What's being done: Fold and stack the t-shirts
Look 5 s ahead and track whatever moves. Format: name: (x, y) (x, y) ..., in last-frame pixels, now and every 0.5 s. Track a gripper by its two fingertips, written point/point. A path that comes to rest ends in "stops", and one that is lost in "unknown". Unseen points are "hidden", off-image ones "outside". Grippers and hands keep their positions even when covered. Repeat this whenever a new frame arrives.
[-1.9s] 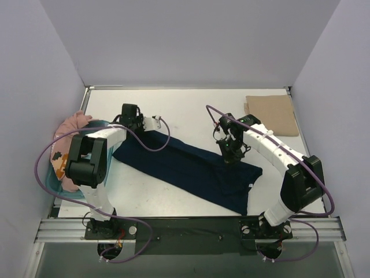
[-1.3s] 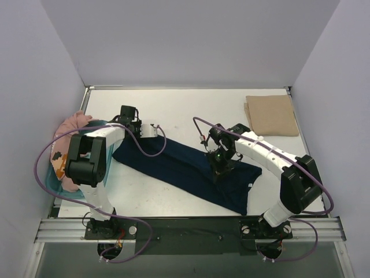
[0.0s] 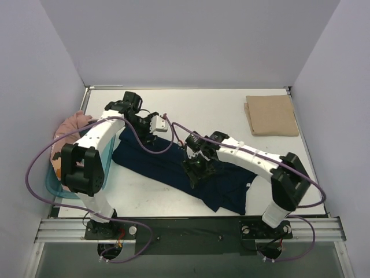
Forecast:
robot's left gripper: (155, 131)/(154, 145) (182, 170)/(175, 179) (191, 179)/(184, 189) (196, 182)/(190, 189) (194, 184)/(189, 190) (195, 187)/(193, 189) (197, 179)/(197, 179) (187, 181)/(187, 181) (189, 178)/(189, 178) (200, 164)/(200, 164) (203, 158)/(203, 163)
robot's right gripper: (193, 186)/(204, 180) (219, 209)/(228, 212) (211, 206)/(213, 207) (213, 205)/(215, 206) (215, 207)/(217, 208) (216, 208)/(217, 209) (212, 207)/(214, 207) (207, 210)/(209, 210) (213, 204)/(215, 205) (226, 189)/(227, 190) (231, 183)/(234, 186)

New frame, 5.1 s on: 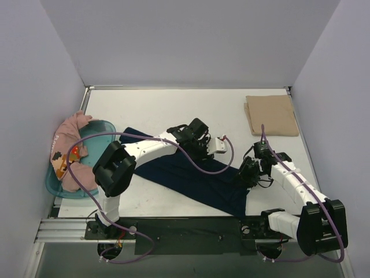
navy t-shirt: (188, 171) (188, 171) (188, 171) (187, 171) (185, 168) (186, 162) (186, 160) (184, 156) (179, 145) (182, 143) (187, 147)
robot's left gripper: (203, 155)/(203, 162) (202, 154)/(203, 160) (181, 147)/(183, 153) (148, 139)/(152, 144) (134, 144)/(138, 149) (132, 138)/(137, 143) (123, 137)/(128, 141) (120, 144)/(125, 149) (123, 148)/(128, 153) (131, 171)/(134, 176) (141, 181)/(143, 186)
robot's right gripper: (232, 181)/(237, 185) (232, 179)/(233, 180) (231, 176)/(232, 177) (243, 175)/(245, 176) (249, 171)/(251, 172) (246, 138)/(248, 138) (249, 167)/(261, 172) (250, 150)/(252, 151) (232, 119)/(234, 120) (231, 106)/(235, 110) (243, 93)/(248, 96)

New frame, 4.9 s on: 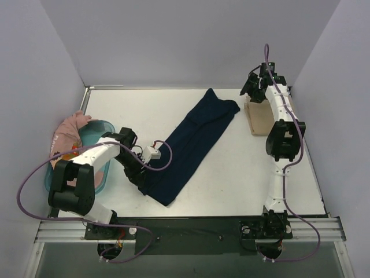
navy t-shirt: (187, 147) (186, 147) (191, 144) (193, 142) (193, 142) (193, 142) (199, 147) (202, 151) (204, 153) (206, 143) (207, 135)
robot's left gripper: (140, 181)/(143, 186) (138, 166)/(141, 173) (141, 166)/(143, 175) (146, 169)/(148, 178) (147, 169)/(151, 178) (145, 167)/(149, 175) (152, 176)/(152, 187) (168, 201)/(158, 210) (177, 206)/(170, 212) (182, 190)/(182, 190) (190, 142)/(190, 142)
robot's right gripper: (240, 95)/(249, 100) (230, 112)/(231, 113) (231, 102)/(232, 103) (222, 94)/(231, 100) (190, 204)/(192, 191) (178, 198)/(177, 193) (194, 208)/(193, 206) (207, 213)/(206, 211) (210, 215)/(210, 213) (211, 196)/(211, 194) (219, 159)/(220, 157)

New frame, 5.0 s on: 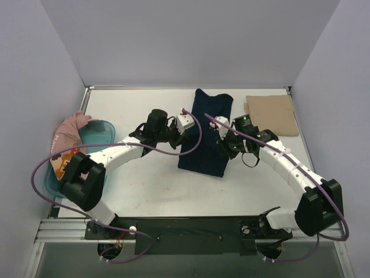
navy t-shirt: (207, 134) (206, 131) (206, 130) (206, 130) (206, 130) (207, 130) (208, 129) (208, 128) (213, 138) (208, 166) (205, 178)
robot's left gripper: (189, 140)/(189, 140) (191, 126)/(191, 126) (189, 126)/(189, 126) (187, 120)/(194, 129) (191, 123)/(193, 131) (189, 156)/(185, 169) (187, 151)/(183, 163) (184, 156)/(184, 156) (184, 156)/(184, 156) (171, 184)/(171, 184) (177, 175)/(177, 175)
robot's right gripper: (219, 155)/(220, 154) (219, 136)/(220, 135) (222, 134)/(223, 134) (221, 129)/(228, 126) (220, 141)/(228, 143) (217, 160)/(227, 155) (218, 180)/(220, 166) (216, 168)/(217, 155) (220, 167)/(220, 165) (214, 201)/(214, 198) (220, 190)/(220, 188)

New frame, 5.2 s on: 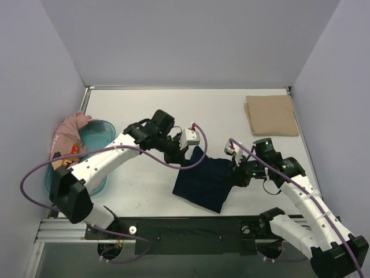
navy t-shirt: (204, 181) (209, 169) (216, 166) (221, 165) (221, 163) (218, 157) (214, 152) (215, 152) (217, 152) stops
robot's left gripper: (185, 163)/(185, 163) (198, 144)/(198, 144) (208, 139)/(208, 139) (213, 121)/(218, 128) (196, 126)/(201, 132) (182, 138)/(188, 142) (186, 131)/(192, 135) (192, 135)/(192, 135) (191, 126)/(191, 126) (193, 121)/(193, 121) (203, 140)/(203, 140)
robot's right gripper: (225, 182)/(226, 180) (231, 166)/(232, 165) (239, 160)/(241, 160) (253, 156)/(261, 157) (250, 158)/(261, 164) (232, 142)/(237, 144) (234, 143)/(244, 146) (237, 165)/(239, 165) (239, 169)/(241, 170) (245, 141)/(246, 142) (235, 140)/(236, 141)

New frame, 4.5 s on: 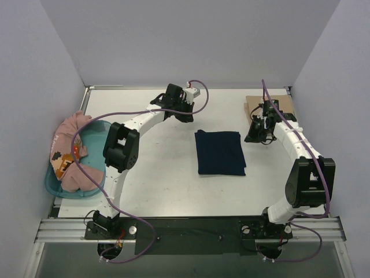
navy t-shirt: (220, 153) (220, 151) (220, 149) (219, 149) (219, 148) (233, 130) (247, 116) (264, 112) (273, 110) (277, 104) (279, 105)
folded tan t-shirt: (272, 115) (272, 115) (272, 115) (272, 115) (272, 115) (272, 115) (272, 115) (272, 115) (276, 115) stops
robot's left gripper: (193, 121)/(193, 121) (203, 140)/(203, 140) (201, 138)/(201, 138) (196, 123)/(201, 126) (190, 131)/(195, 134) (178, 120)/(183, 123) (175, 120)/(181, 123) (175, 120)/(181, 123) (174, 120)/(181, 123) (174, 120)/(180, 123) (172, 121)/(178, 125)
robot's right gripper: (245, 141)/(246, 141) (235, 140)/(236, 141) (246, 136)/(248, 136) (232, 141)/(245, 145) (233, 146)/(234, 146) (244, 122)/(246, 122) (260, 104)/(262, 104) (279, 98)/(281, 98) (284, 96)/(286, 96) (287, 86)/(290, 86) (295, 93)/(298, 93)

